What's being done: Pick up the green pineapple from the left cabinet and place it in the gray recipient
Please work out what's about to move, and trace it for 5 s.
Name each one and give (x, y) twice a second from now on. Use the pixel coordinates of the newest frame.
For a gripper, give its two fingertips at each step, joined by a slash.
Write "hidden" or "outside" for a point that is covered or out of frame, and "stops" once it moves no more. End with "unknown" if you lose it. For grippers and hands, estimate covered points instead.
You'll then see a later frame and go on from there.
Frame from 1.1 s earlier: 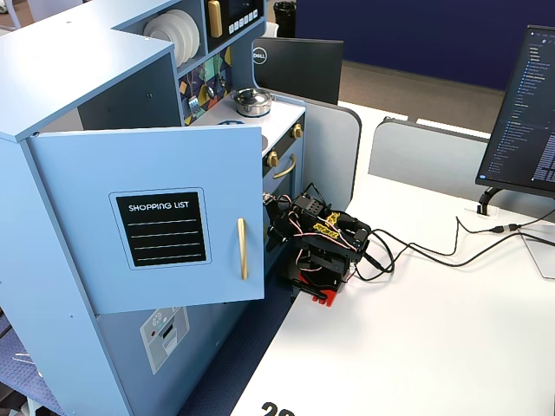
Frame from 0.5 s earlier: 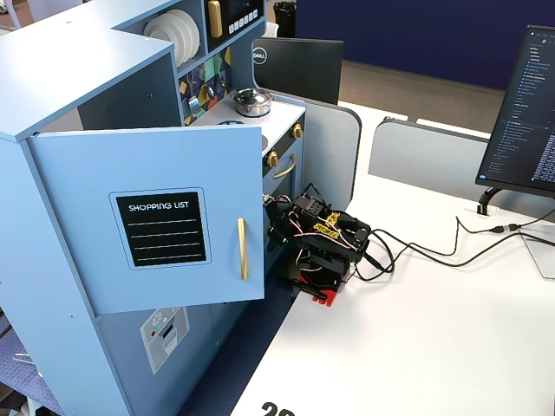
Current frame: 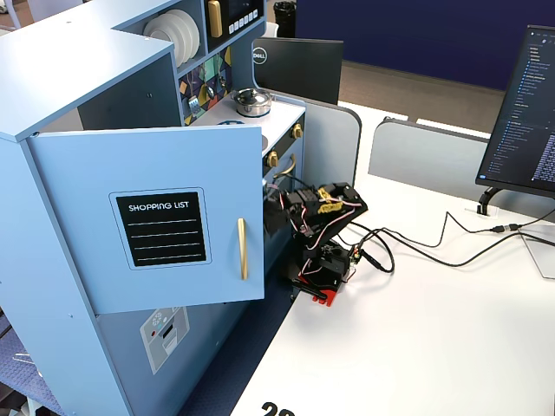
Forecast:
green toy pineapple: hidden hidden hidden hidden hidden hidden (231, 132) (221, 115) hidden hidden hidden
black robot gripper: (255, 252)/(252, 247) (220, 241)/(223, 225) (202, 236)/(209, 216) (191, 232)/(198, 214) (185, 226)/(191, 213) (196, 198)/(202, 188) (216, 157)/(224, 148) (215, 124)/(225, 116) (206, 133)/(216, 121) (206, 152)/(217, 135) (239, 216)/(241, 208)

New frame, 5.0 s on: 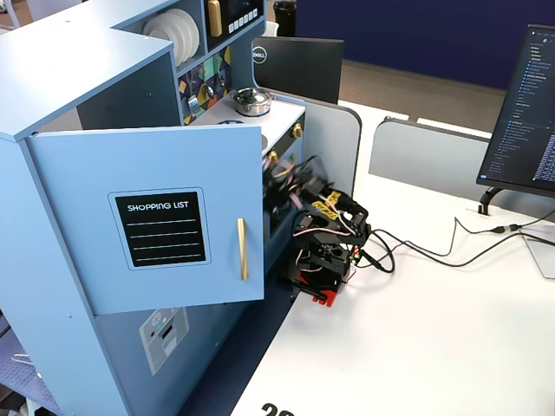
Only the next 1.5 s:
black robot gripper: (239, 216)/(241, 208) (263, 256)/(261, 251) (265, 254)/(264, 250) (268, 251)/(266, 248)

